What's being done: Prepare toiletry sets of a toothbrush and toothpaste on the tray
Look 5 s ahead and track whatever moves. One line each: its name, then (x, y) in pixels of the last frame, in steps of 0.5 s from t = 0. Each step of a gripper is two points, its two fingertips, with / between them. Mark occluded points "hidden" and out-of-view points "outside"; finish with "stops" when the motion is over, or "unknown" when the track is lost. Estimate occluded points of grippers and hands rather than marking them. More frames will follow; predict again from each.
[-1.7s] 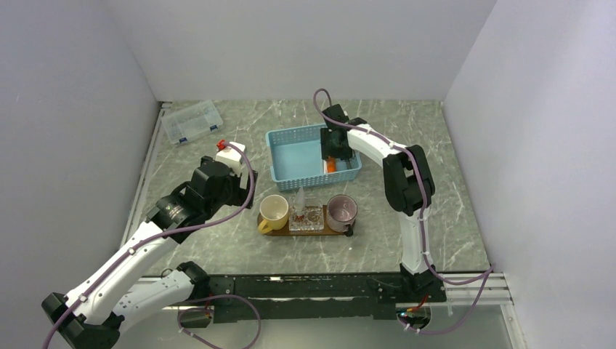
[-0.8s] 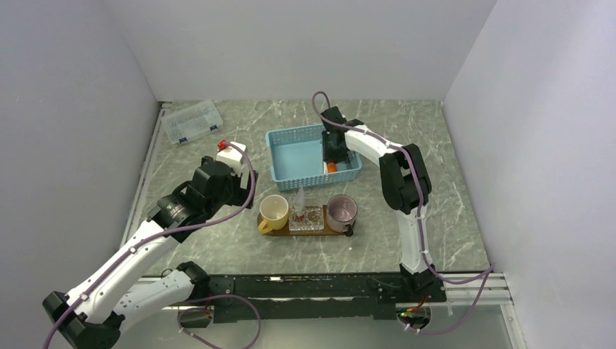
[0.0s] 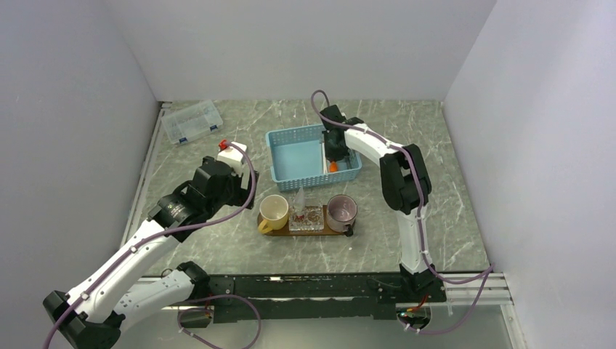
orange toothpaste tube: (332, 156) (320, 151) (307, 147) (296, 150) (289, 152) (286, 155) (285, 160) (288, 171) (289, 209) (282, 241) (278, 251)
robot's left gripper: (224, 180)/(254, 189) (228, 171)/(258, 181) (251, 175)/(276, 186) (268, 185)/(283, 199) (278, 183)/(287, 197) (286, 181)/(289, 192) (290, 187)/(291, 191) (289, 198)/(291, 202) (283, 235)/(282, 240) (271, 261)/(266, 267) (264, 271)/(258, 278)
robot's right gripper: (333, 160)/(334, 160) (340, 133)/(341, 133) (308, 153)/(310, 152) (294, 154)/(295, 154) (288, 159)/(289, 159) (283, 165)/(283, 165) (281, 167)/(282, 167) (294, 178)/(302, 172) (330, 197)/(339, 172) (316, 241)/(311, 205) (298, 248)/(288, 221)

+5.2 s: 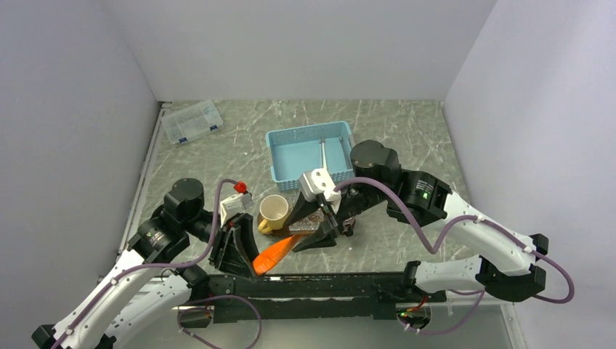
orange toothpaste tube: (275, 254) (274, 255) (273, 255) (285, 242) (304, 216) (321, 193) (315, 191) (313, 193) (313, 198) (312, 203) (311, 205)
robot's left gripper: (264, 271)/(258, 278) (263, 273)/(257, 280) (263, 274)/(257, 281) (274, 239)/(272, 258) (246, 201)/(266, 219) (224, 197)/(249, 211) stops
robot's right gripper: (293, 249)/(283, 227) (291, 251)/(283, 233) (286, 244)/(286, 243) (298, 235)/(298, 234) (308, 208)/(308, 208) (321, 186)/(322, 186) (314, 181)/(315, 181) (312, 182)/(312, 182) (312, 187)/(313, 187) (311, 192)/(312, 192) (310, 195)/(310, 194)

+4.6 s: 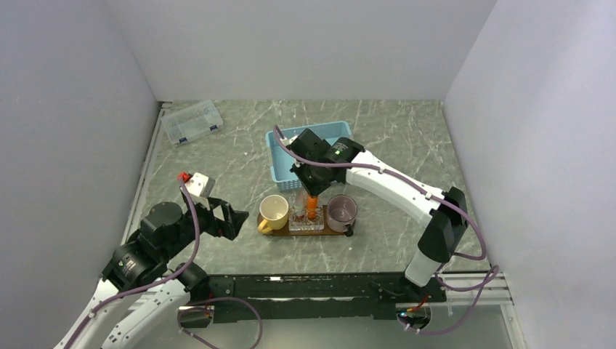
robot's right gripper: (311, 193)/(311, 193) (309, 195)/(310, 194) (307, 196)/(312, 192) (300, 177)/(311, 171) (311, 149)/(322, 144) (320, 150)/(329, 147) (323, 155)/(332, 152) (324, 160)/(332, 158) (324, 160)/(330, 159) (328, 159)/(329, 159) (329, 153)/(330, 153)

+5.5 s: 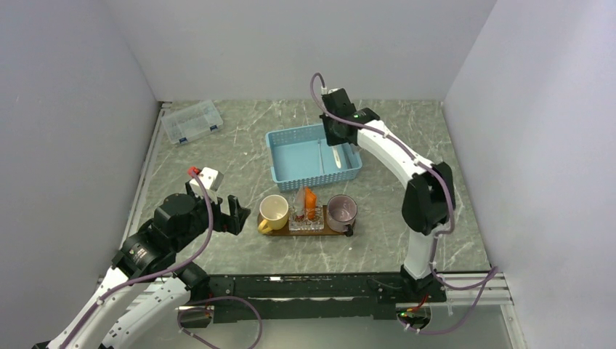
white toothbrush: (334, 149) (329, 154) (318, 160) (301, 168) (284, 167) (276, 165) (272, 168) (278, 188) (277, 214) (277, 226) (277, 229)
robot's left gripper: (222, 199)/(249, 209) (228, 192)/(254, 202) (245, 179)/(265, 194) (268, 186)/(275, 205) (278, 190)/(278, 207) (280, 198)/(279, 204) (279, 202)/(279, 204) (277, 218)/(277, 220) (267, 243)/(267, 245) (264, 254)/(264, 257) (265, 254)/(264, 257)
robot's right gripper: (331, 141)/(332, 141) (328, 149)/(329, 149) (316, 163)/(316, 163) (305, 168)/(305, 167) (281, 172)/(281, 171) (272, 174)/(272, 174) (270, 181)/(271, 174) (289, 198)/(291, 182) (304, 201)/(305, 183) (298, 214)/(295, 198) (290, 221)/(288, 209)

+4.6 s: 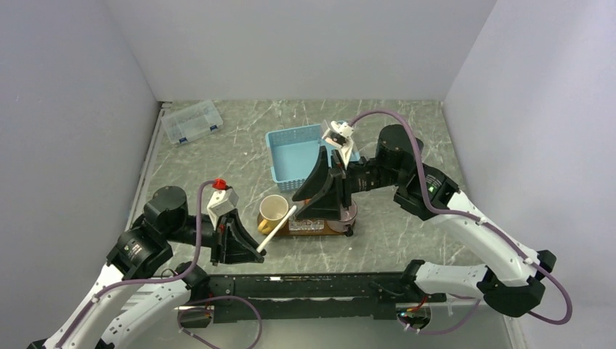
white toothbrush: (277, 228) (277, 230) (278, 230) (294, 223) (316, 209) (321, 205) (320, 208) stops
robot's left gripper: (264, 255)/(264, 257) (265, 254)/(265, 257) (266, 249)/(264, 259) (258, 218)/(268, 243) (243, 205)/(261, 225) stops
robot's right gripper: (296, 215)/(293, 199) (289, 218)/(287, 211) (286, 214)/(286, 212) (301, 209)/(301, 206) (322, 194)/(324, 192) (325, 192)/(327, 190) (321, 197)/(323, 195) (322, 201)/(324, 199) (319, 200)/(321, 199) stops

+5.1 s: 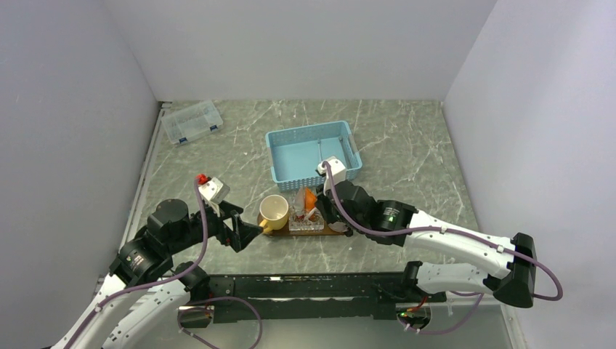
robot's right gripper: (317, 202)/(319, 201) (315, 203)/(318, 201) (316, 206)/(319, 204) (317, 211)/(321, 209) (323, 202)/(329, 199) (330, 170)/(338, 167) (319, 160)/(326, 157) stops

